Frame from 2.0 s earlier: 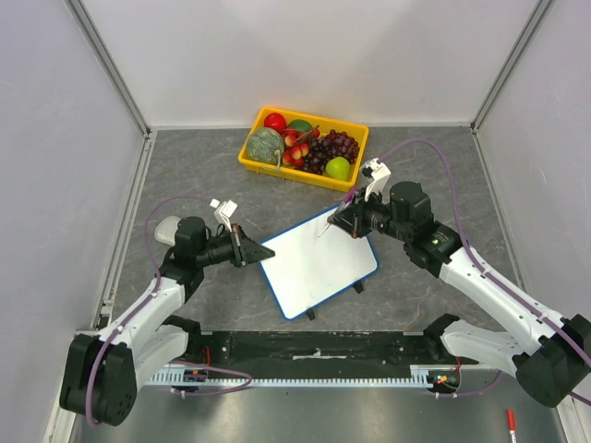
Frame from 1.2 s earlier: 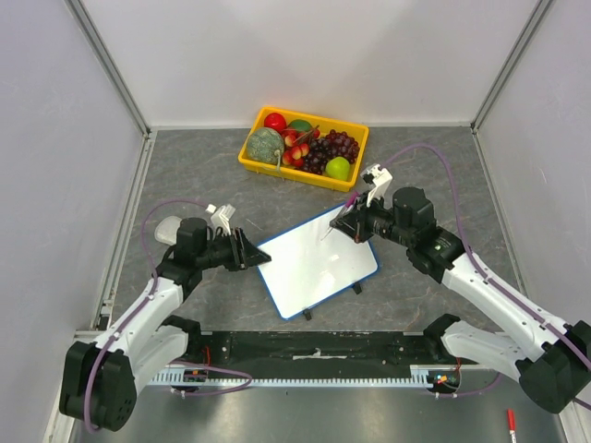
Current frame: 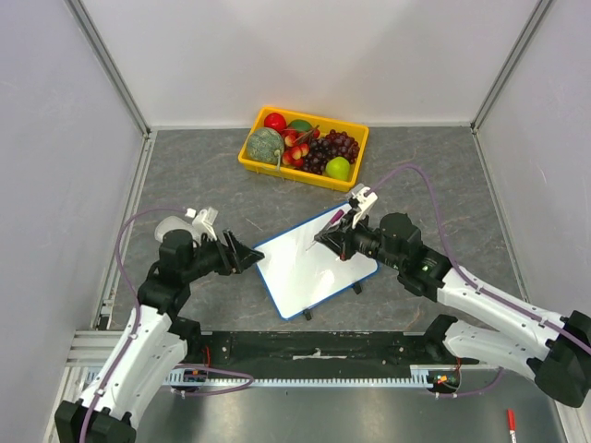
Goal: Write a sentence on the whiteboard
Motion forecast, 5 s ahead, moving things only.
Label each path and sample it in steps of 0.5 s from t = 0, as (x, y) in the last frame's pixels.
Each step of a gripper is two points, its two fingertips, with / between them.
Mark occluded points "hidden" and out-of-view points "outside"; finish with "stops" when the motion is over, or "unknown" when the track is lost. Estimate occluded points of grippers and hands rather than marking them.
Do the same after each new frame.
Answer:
white marker with magenta cap: (324, 231) (308, 238) (300, 238) (294, 233) (288, 229) (290, 228) (294, 226) (293, 226) (293, 229) (296, 235) (302, 238)
robot's left gripper: (248, 255)/(262, 254) (255, 263)/(266, 262) (267, 258)/(267, 258) stops
robot's right gripper: (318, 234)/(318, 234) (296, 246)/(296, 246) (294, 238)/(294, 238) (288, 234)/(288, 234) (281, 232)/(281, 232) (284, 228)/(284, 228) (289, 227)/(289, 227) (290, 226)/(290, 226) (286, 229)/(286, 229) (290, 240)/(290, 240) (295, 238)/(295, 238)

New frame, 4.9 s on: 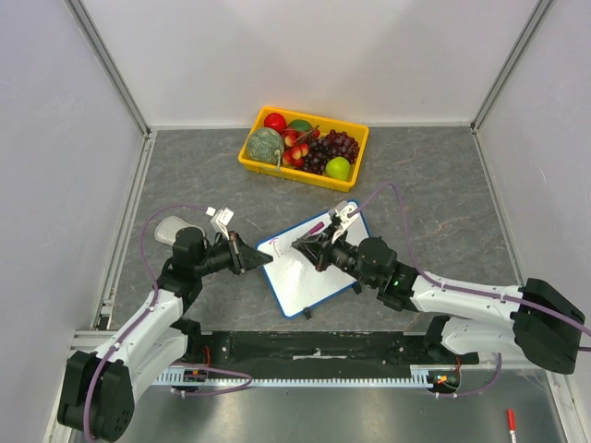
white marker with magenta cap: (302, 239) (298, 229) (298, 232) (298, 232) (300, 228) (300, 224) (310, 222) (307, 229) (307, 231) (309, 223) (307, 218)
robot's right gripper: (295, 241)/(295, 241) (293, 232)/(293, 232) (291, 234)/(291, 234) (295, 239)/(295, 239) (294, 230)/(294, 230) (296, 225)/(296, 225) (303, 224)/(303, 224) (298, 229)/(298, 229) (302, 236)/(302, 236) (303, 225)/(303, 225) (301, 219)/(301, 219)

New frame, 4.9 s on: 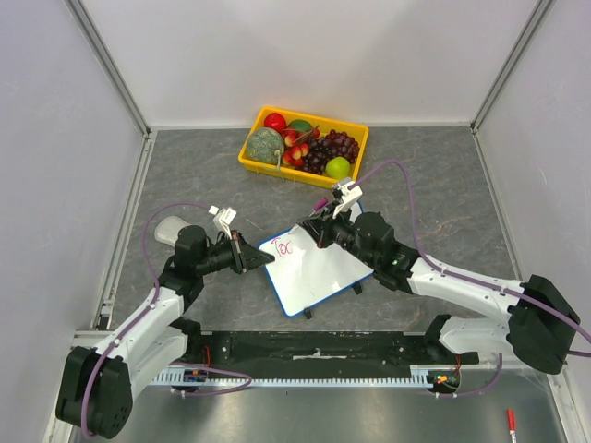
white marker with magenta cap: (307, 217) (307, 222) (311, 231) (314, 227) (314, 222) (311, 226) (314, 226) (316, 223) (316, 225) (317, 227) (318, 219)
robot's right gripper: (302, 219)/(302, 219) (301, 224)/(301, 224) (305, 234)/(305, 234) (307, 232)/(307, 232) (310, 224)/(310, 224) (305, 230)/(305, 230) (309, 231)/(309, 231) (310, 225)/(310, 225) (309, 228)/(309, 228) (312, 232)/(312, 232) (313, 219)/(313, 219)

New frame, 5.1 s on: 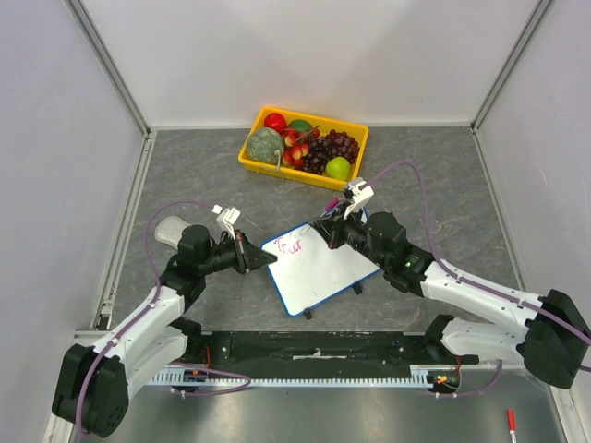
white marker with magenta cap: (319, 216) (321, 224) (324, 224) (323, 216) (324, 220) (324, 227) (329, 219) (331, 214) (329, 216) (334, 212) (337, 209)
robot's right gripper: (313, 219)/(313, 219) (315, 227)/(315, 227) (319, 226)/(319, 226) (317, 218)/(317, 218) (318, 226)/(318, 226) (317, 239)/(317, 239) (323, 222)/(323, 222) (323, 214)/(323, 214) (323, 220)/(323, 220) (330, 214)/(330, 214) (331, 211)/(331, 211)

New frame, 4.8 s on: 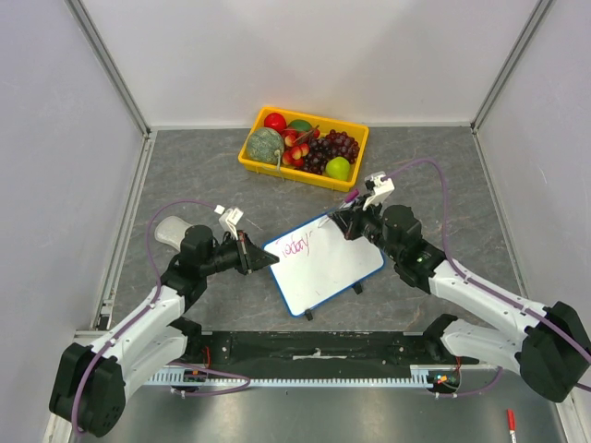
white marker with magenta cap: (338, 209) (334, 211) (335, 216) (334, 220) (343, 210) (351, 207) (349, 206) (352, 211) (354, 207) (354, 202) (356, 209)
robot's right gripper: (332, 211)/(332, 211) (329, 215)/(329, 215) (333, 219)/(333, 219) (328, 223)/(328, 223) (337, 212)/(337, 212) (345, 209)/(345, 209) (343, 208)/(343, 208) (347, 216)/(347, 216) (349, 206)/(349, 206) (349, 204)/(349, 204) (350, 212)/(350, 212)

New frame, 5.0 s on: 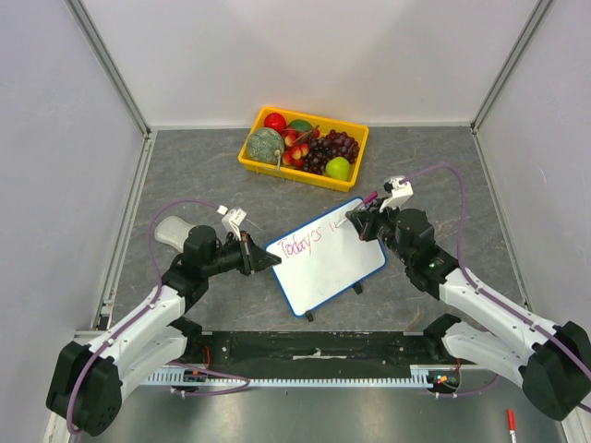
white marker with magenta cap: (356, 209) (354, 220) (357, 210) (360, 206) (359, 202) (360, 208) (362, 207) (360, 203) (364, 197) (365, 197) (366, 205)
robot's right gripper: (350, 212)/(350, 212) (347, 223)/(347, 223) (351, 210)/(351, 210) (355, 208)/(355, 208) (353, 205)/(353, 205) (354, 213)/(354, 213) (357, 209)/(357, 209) (352, 204)/(352, 204) (358, 200)/(358, 200) (359, 201)/(359, 201) (360, 209)/(360, 209)

